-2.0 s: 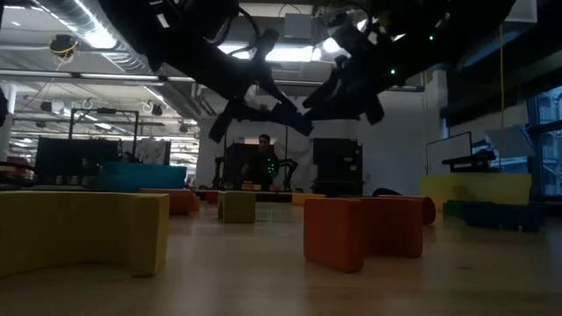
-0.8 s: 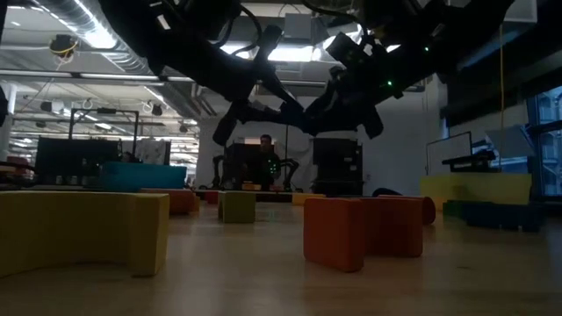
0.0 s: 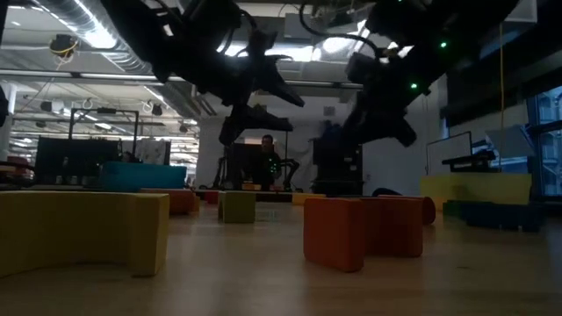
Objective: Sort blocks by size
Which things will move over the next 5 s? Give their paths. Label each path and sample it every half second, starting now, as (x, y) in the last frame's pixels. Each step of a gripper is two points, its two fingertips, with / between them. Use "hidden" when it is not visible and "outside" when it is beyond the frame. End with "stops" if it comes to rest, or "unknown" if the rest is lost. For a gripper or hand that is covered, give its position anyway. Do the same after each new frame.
small blue block: (334, 136) (402, 140) (445, 144) (451, 147) hidden hidden hidden hidden hidden hidden hidden
robot's left gripper: (294, 127)/(303, 108) (293, 126)/(300, 111) (295, 123)/(301, 110) (295, 116)/(291, 108) (296, 107)/(289, 100) (272, 139)/(255, 144) (268, 126)/(249, 128) (250, 171)/(223, 177) (245, 186)/(218, 194) (247, 214)/(219, 222) (245, 218)/(226, 223)
robot's right gripper: (344, 147)/(342, 137) (421, 143)/(418, 134) (463, 155)/(460, 145) (463, 156)/(462, 146) (462, 156)/(460, 146) (453, 158)/(453, 150) (448, 162)/(447, 155) stops

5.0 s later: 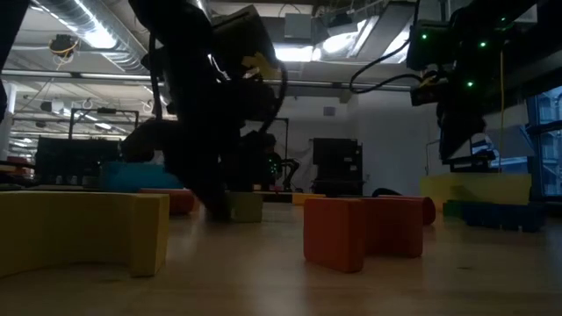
light green arch block: (237, 207) (272, 162) (227, 133) (174, 129) hidden hidden hidden hidden hidden hidden hidden
red-orange block: (167, 201) (167, 201) (167, 201) (167, 201) (167, 201) (167, 201) (167, 201) (167, 201) (174, 200) (191, 197) (245, 163)
robot's left gripper: (245, 218)/(226, 223) (286, 176)/(281, 175) (234, 139)/(231, 137) (164, 133)/(161, 135) (151, 146)/(151, 149) (131, 142)/(134, 145) (135, 133)/(138, 134) (153, 160)/(162, 160) (155, 192)/(165, 192) (148, 213)/(154, 215) (247, 174)/(254, 168)
robot's right gripper: (445, 162)/(445, 155) (415, 151)/(417, 145) (383, 128)/(381, 132) (369, 90)/(363, 101) (375, 80)/(366, 92) (374, 87)/(366, 98) (393, 106)/(384, 116) (392, 113)/(384, 121) (392, 113)/(384, 121) (392, 113)/(384, 121) (384, 104)/(377, 113)

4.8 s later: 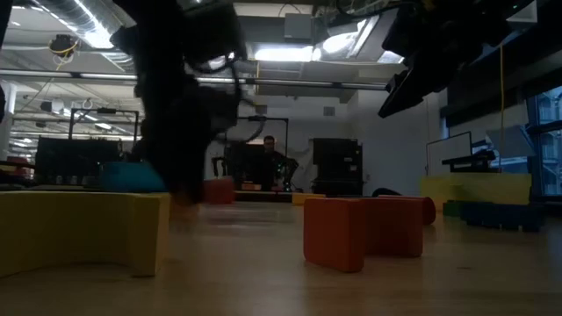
red-orange block: (201, 195) (312, 115) (321, 84) (330, 60) (330, 60) (335, 59) (358, 56) (358, 59) hidden hidden hidden
robot's left gripper: (187, 205)/(193, 203) (306, 131)/(313, 121) (324, 105)/(331, 98) (336, 79)/(342, 72) (337, 74)/(344, 67) (340, 74)/(347, 65) (342, 70)/(348, 61) (343, 66)/(349, 58) (335, 87)/(341, 79) (307, 127)/(312, 122) (279, 143)/(283, 140)
robot's right gripper: (389, 109)/(381, 117) (376, 107)/(370, 116) (335, 74)/(331, 87) (335, 54)/(328, 69) (320, 43)/(313, 58) (327, 43)/(321, 55) (347, 41)/(341, 52) (348, 46)/(342, 57) (378, 61)/(371, 71) outside/(541, 79) outside

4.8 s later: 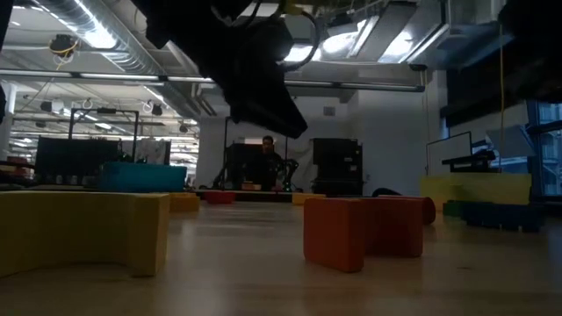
small yellow-orange block: (182, 203) (182, 203) (182, 203) (182, 203) (182, 203) (182, 203) (253, 165) (302, 124) (318, 77) (333, 31) (342, 3)
robot's left gripper: (299, 135)/(304, 131) (220, 156)/(225, 154) (163, 181)/(168, 183) (173, 181)/(180, 182) (170, 187)/(180, 189) (174, 203)/(186, 206) (207, 200)/(215, 199) (335, 75)/(340, 62) (338, 5)/outside outside outside
robot's right gripper: outside outside outside outside outside outside outside/(507, 121) (434, 56)/(417, 65) outside/(381, 19) outside/(345, 23) outside/(334, 12)

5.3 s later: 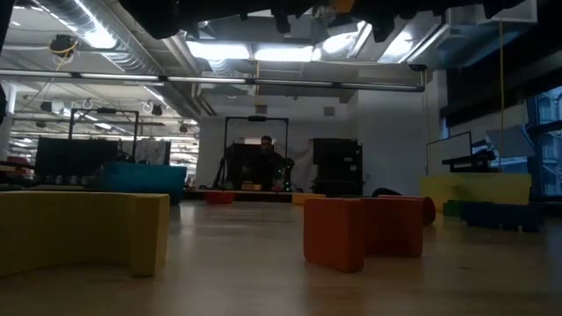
small yellow-orange block: (342, 4) (345, 16) (380, 91) (422, 133) (455, 167) hidden hidden hidden hidden hidden hidden
large yellow arch block: (81, 233) (81, 233) (81, 233) (81, 233) (81, 233) (81, 233) (81, 233) (81, 233) (75, 232) (123, 190) (208, 119)
robot's left gripper: outside (348, 8)/outside (338, 61)/(348, 44) (336, 70)/(346, 53) (335, 75)/(345, 59) (325, 62)/(315, 23) (163, 137)/(131, 89) (123, 192)/(77, 157) (126, 237)/(77, 223) (115, 242)/(109, 241) (242, 119)/(242, 119)
robot's right gripper: outside/(337, 5) (341, 22)/(339, 33) (383, 109)/(385, 104) (440, 157)/(441, 151) (463, 168)/(465, 162) (463, 168)/(465, 162) (462, 169)/(464, 163) (461, 169)/(463, 164) (461, 169)/(463, 164) (461, 169)/(463, 164) (453, 168)/(456, 163)

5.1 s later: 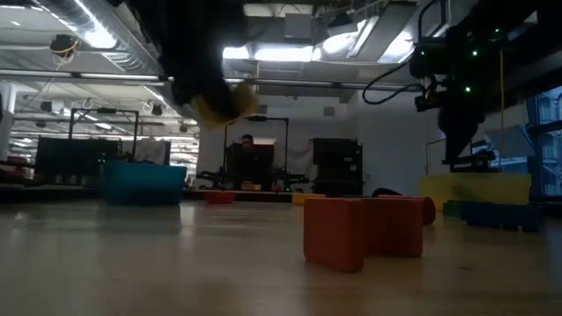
dark green block: hidden hidden hidden hidden hidden (367, 191) (404, 155) (445, 144) (465, 156) (468, 160) hidden
robot's left gripper: (235, 119)/(235, 119) (154, 138)/(154, 138) (144, 153)/(148, 155) (144, 152)/(152, 156) (145, 152)/(152, 156) (146, 152)/(154, 156) (151, 153)/(159, 156) (161, 151)/(169, 153) (193, 141)/(200, 141) (209, 134)/(217, 132) (222, 126)/(230, 124)
robot's right gripper: (452, 166)/(455, 161) (395, 121)/(394, 129) (354, 132)/(357, 133) (346, 187)/(352, 185) (347, 205)/(353, 201) (358, 205)/(362, 202) (398, 159)/(399, 159) (446, 148)/(444, 145) (475, 163)/(471, 159) (463, 166)/(460, 161) (463, 165)/(461, 160)

